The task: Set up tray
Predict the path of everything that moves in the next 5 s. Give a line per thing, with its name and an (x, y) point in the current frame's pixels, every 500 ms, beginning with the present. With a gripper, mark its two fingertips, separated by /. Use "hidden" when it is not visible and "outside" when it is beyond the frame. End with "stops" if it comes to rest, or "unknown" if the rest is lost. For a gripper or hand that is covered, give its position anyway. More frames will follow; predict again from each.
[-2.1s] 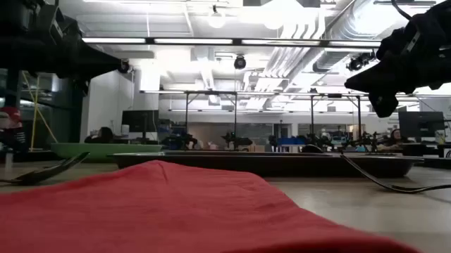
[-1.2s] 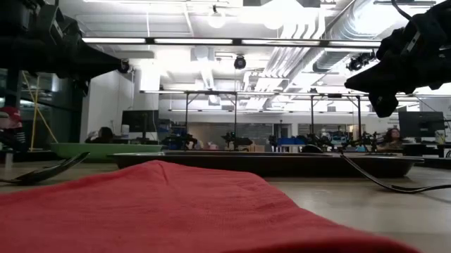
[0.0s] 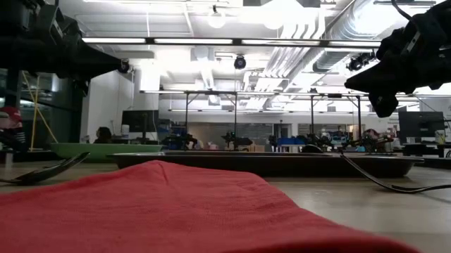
robot's left gripper: (121, 67)/(120, 64) (121, 67)/(120, 64) (121, 68)/(120, 64) (121, 67)/(120, 64) (110, 47)/(108, 42) (73, 10)/(70, 2) (45, 16)/(43, 8) outside outside outside outside

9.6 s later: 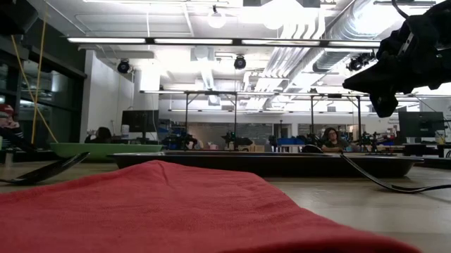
beige mug: hidden hidden (14, 28) (52, 43) (109, 65) (150, 76) (171, 82) (173, 92) (175, 103) (179, 112) (183, 120)
robot's left gripper: outside outside outside (78, 10)/(78, 10) (129, 43)/(129, 43) (166, 51)/(166, 51) (183, 60)/(183, 60) (187, 69)/(187, 69) (190, 78)/(190, 78) (189, 103)/(189, 103) (193, 105)/(193, 105)

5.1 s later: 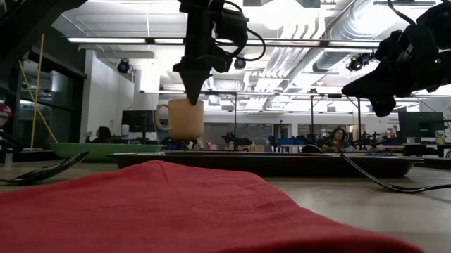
beige mug: (183, 120) (178, 131) (181, 138) stops
robot's left gripper: (193, 105)/(193, 105) (189, 117)/(189, 117) (192, 124)/(192, 124) (193, 128)/(193, 128) (193, 128)/(193, 128) (192, 128)/(194, 128) (189, 127)/(191, 128) (189, 127)/(193, 128) (187, 126)/(194, 129) (183, 126)/(190, 128) (193, 111)/(201, 112)

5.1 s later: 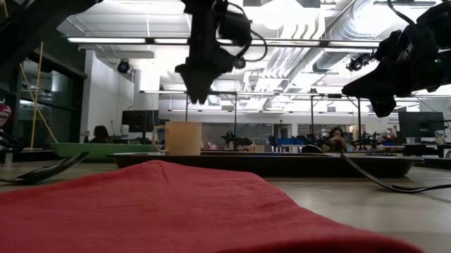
robot's left gripper: (194, 105)/(202, 105) (202, 80)/(211, 77) (202, 75)/(211, 71) (198, 44)/(208, 36) (193, 18)/(203, 8) (191, 3)/outside (132, 43)/(143, 37) (95, 50)/(108, 46) (84, 61)/(95, 57) (86, 84)/(96, 79) (88, 108)/(94, 105)

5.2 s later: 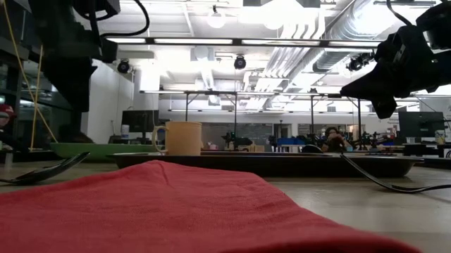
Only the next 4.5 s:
robot's left gripper: (83, 112)/(89, 111) (80, 123)/(86, 122) (97, 125)/(104, 125) (103, 137)/(107, 138) (101, 147)/(101, 151) (102, 147)/(101, 152) (107, 149)/(108, 152) (106, 150)/(106, 153) (102, 155)/(102, 156) (99, 156)/(99, 157)

